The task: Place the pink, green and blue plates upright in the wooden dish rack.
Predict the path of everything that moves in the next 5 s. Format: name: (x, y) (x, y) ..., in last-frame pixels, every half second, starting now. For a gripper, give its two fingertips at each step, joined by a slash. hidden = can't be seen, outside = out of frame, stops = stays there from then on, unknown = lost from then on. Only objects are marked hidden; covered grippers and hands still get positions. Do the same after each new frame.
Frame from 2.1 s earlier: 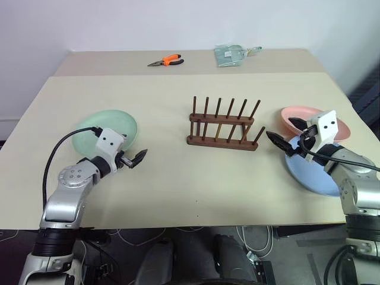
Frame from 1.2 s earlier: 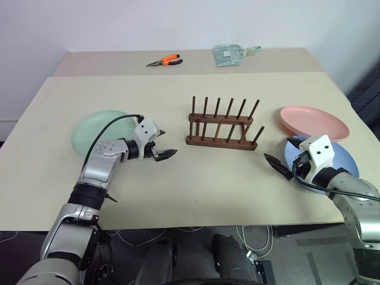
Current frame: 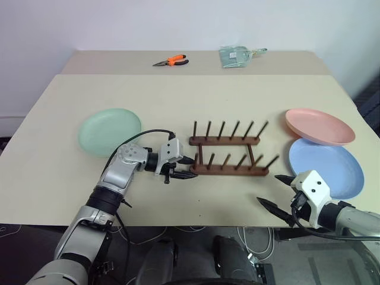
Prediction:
wooden dish rack: (229, 152) (229, 154) (230, 128) (232, 124) (232, 124) (232, 124) (232, 124) (232, 124) (232, 124) (231, 124) (227, 123)
pink plate: (321, 126) (321, 126) (318, 126) (318, 126) (306, 113) (290, 97) (274, 81) (274, 89) (273, 98) (271, 104) (265, 103)
green plate: (110, 132) (110, 132) (110, 132) (110, 132) (110, 132) (110, 132) (110, 132) (111, 132) (112, 132) (125, 123) (188, 84)
left gripper: (198, 175)/(195, 162) (184, 191)/(183, 185) (199, 149)/(195, 145) (204, 156)/(199, 150) (208, 156)/(204, 150) (207, 155)/(203, 149) (206, 154)/(202, 147) (173, 150)/(169, 145) (131, 147)/(127, 143) (108, 132)/(104, 130) (156, 71)/(154, 75)
right gripper: (256, 197)/(274, 176) (261, 197)/(264, 193) (252, 154)/(256, 151) (308, 126)/(316, 118) (301, 116)/(310, 110) (286, 105)/(294, 101) (271, 93)/(277, 91) (249, 108)/(257, 97) (220, 127)/(231, 104) (196, 139)/(206, 110) (188, 121)/(186, 110)

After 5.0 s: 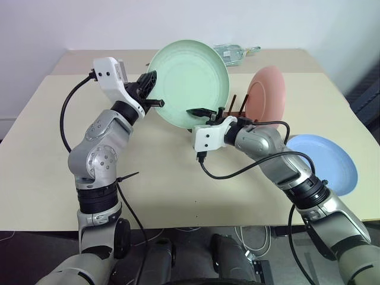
green plate: (188, 84) (202, 74) (240, 68) (239, 95) (238, 103) (239, 103) (240, 103) (239, 103) stops
blue plate: (321, 165) (321, 165) (321, 165) (321, 165) (321, 165) (330, 148) (323, 120) (275, 113) (226, 107) (207, 104) (208, 103)
left gripper: (156, 71)/(154, 75) (90, 37)/(75, 46) (189, 156)/(180, 144) (193, 162)/(184, 149) (202, 170)/(194, 156) (208, 169)/(200, 155) (200, 162)/(192, 148) (188, 156)/(179, 143) (175, 150)/(166, 139) (163, 148)/(152, 138) (144, 150)/(132, 141)
right gripper: (188, 121)/(186, 110) (198, 106)/(201, 100) (235, 78)/(244, 78) (236, 86)/(249, 86) (273, 106)/(292, 96) (294, 161)/(307, 150) (296, 123)/(295, 117) (257, 100)/(259, 96) (219, 77)/(223, 76) (224, 84)/(236, 80) (272, 143)/(293, 131)

